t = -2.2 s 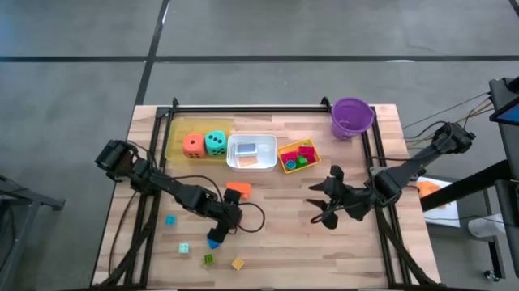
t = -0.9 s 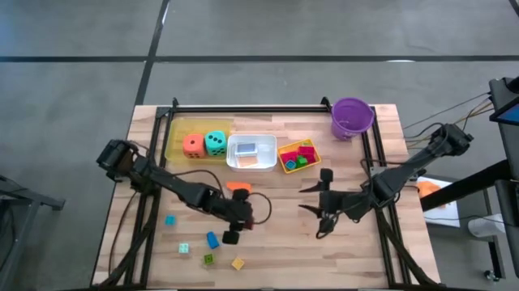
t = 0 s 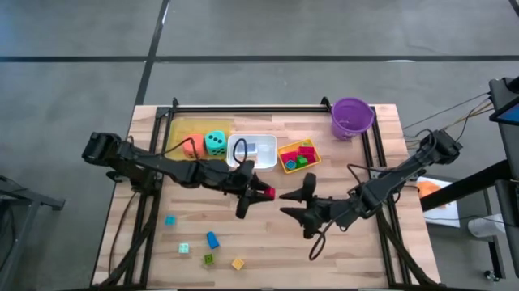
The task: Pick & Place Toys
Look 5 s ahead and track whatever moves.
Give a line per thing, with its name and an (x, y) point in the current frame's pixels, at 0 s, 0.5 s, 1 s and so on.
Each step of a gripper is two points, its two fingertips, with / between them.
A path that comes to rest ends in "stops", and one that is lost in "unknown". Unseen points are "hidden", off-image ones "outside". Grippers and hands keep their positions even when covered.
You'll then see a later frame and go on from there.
red toy block: (270, 192) (270, 195) (270, 197) (270, 197) (273, 194) (278, 183) (285, 150) (294, 145) hidden hidden hidden
robot's left gripper: (274, 192)/(273, 199) (275, 194)/(274, 201) (275, 196)/(273, 203) (276, 195)/(274, 201) (277, 191)/(272, 208) (259, 183)/(257, 202) (238, 165)/(241, 185) (233, 158)/(239, 176) stops
robot's right gripper: (280, 208)/(280, 197) (272, 209)/(273, 191) (265, 202)/(267, 188) (266, 197)/(268, 190) (268, 197)/(269, 190) (275, 185)/(276, 177) (283, 152)/(284, 144) (291, 150)/(294, 144) (293, 142)/(297, 137) (295, 148)/(300, 144) (288, 147)/(292, 143)

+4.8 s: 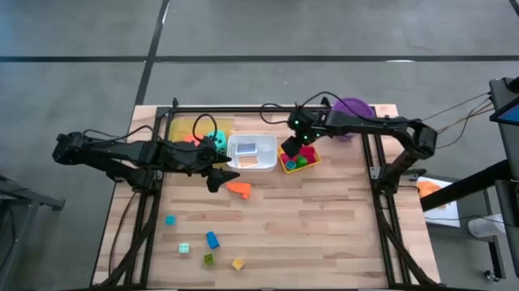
robot's left gripper: (232, 160)/(239, 174) (232, 160)/(239, 174) (232, 160)/(239, 175) (232, 161)/(239, 176) (232, 162)/(239, 177) (229, 169)/(235, 184) (222, 176)/(228, 193) (227, 183)/(232, 201) (230, 184)/(235, 203) (233, 178)/(237, 197) (232, 181)/(234, 199)
robot's right gripper: (289, 145)/(293, 141) (287, 150)/(292, 146) (288, 155)/(292, 151) (287, 156)/(293, 150) (286, 155)/(292, 149) (290, 153)/(296, 146) (289, 162)/(294, 155) (295, 174)/(298, 164) (302, 183)/(301, 172) stops

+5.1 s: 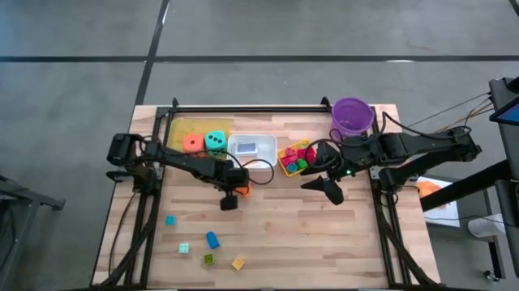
orange toy piece: (238, 189) (240, 190) (251, 187) (264, 178) (270, 172) (272, 169) (273, 165) stops
robot's left gripper: (233, 182)/(234, 199) (236, 190)/(237, 196) (245, 193)/(246, 199) (261, 179)/(261, 185) (264, 175)/(264, 181) (270, 174)/(268, 180) (271, 168)/(270, 174) stops
robot's right gripper: (301, 187)/(300, 175) (301, 187)/(300, 175) (301, 187)/(300, 175) (295, 185)/(293, 173) (291, 181)/(291, 167) (290, 176)/(288, 156) (284, 160)/(284, 144) (272, 165)/(272, 149) stops

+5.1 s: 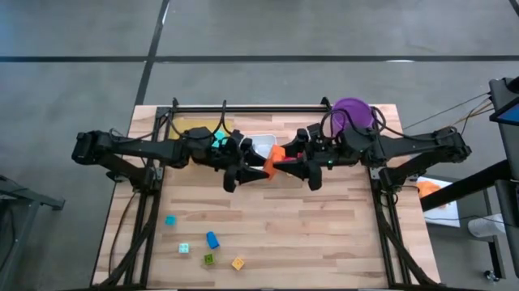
orange toy piece: (274, 162) (278, 162) (297, 146) (307, 146) (307, 153) stops
robot's left gripper: (272, 165)/(269, 175) (261, 163)/(260, 176) (246, 159)/(248, 172) stops
robot's right gripper: (274, 164)/(272, 152) (275, 165)/(275, 154) (289, 151)/(296, 142) (300, 147)/(309, 140) (296, 154)/(304, 146) (296, 152)/(303, 145) (297, 151)/(301, 147) (296, 148)/(298, 147) (296, 150)/(299, 148) (294, 153)/(301, 145) (294, 151)/(302, 142)

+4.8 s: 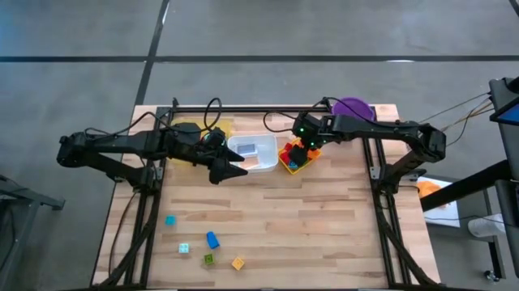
robot's left gripper: (244, 160)/(247, 173) (244, 160)/(247, 173) (245, 160)/(247, 173) (244, 162)/(247, 174) (230, 187)/(233, 201) (210, 226)/(228, 230) (213, 236)/(234, 232) (204, 246)/(225, 239) (205, 244)/(223, 238) (209, 241)/(220, 237) (212, 242)/(220, 240)
robot's right gripper: (293, 152)/(301, 143) (295, 152)/(302, 143) (296, 148)/(304, 139) (310, 157)/(313, 154) (312, 161)/(312, 160) (311, 160)/(313, 158) (312, 160)/(313, 158) (317, 159)/(318, 156) (318, 160)/(319, 157) (321, 158)/(322, 155) (322, 157)/(323, 154)

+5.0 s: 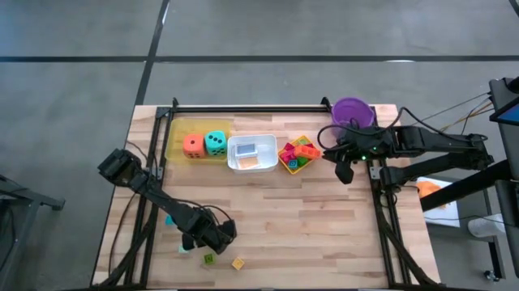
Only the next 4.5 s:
blue rounded block: hidden hidden (246, 189) (258, 158) (260, 149) (260, 152) (259, 156) stops
robot's left gripper: (212, 242)/(220, 240) (226, 238)/(232, 237) (246, 188)/(250, 187) (264, 157)/(265, 156) (265, 152)/(265, 151) (265, 156)/(264, 156) stops
robot's right gripper: (322, 157)/(323, 154) (318, 159)/(319, 156) (310, 168)/(309, 163) (288, 163)/(289, 147) (269, 157)/(271, 137) (267, 169)/(267, 148) (265, 172)/(265, 143) (261, 171)/(260, 141) (258, 173)/(257, 144) (257, 168)/(257, 149)

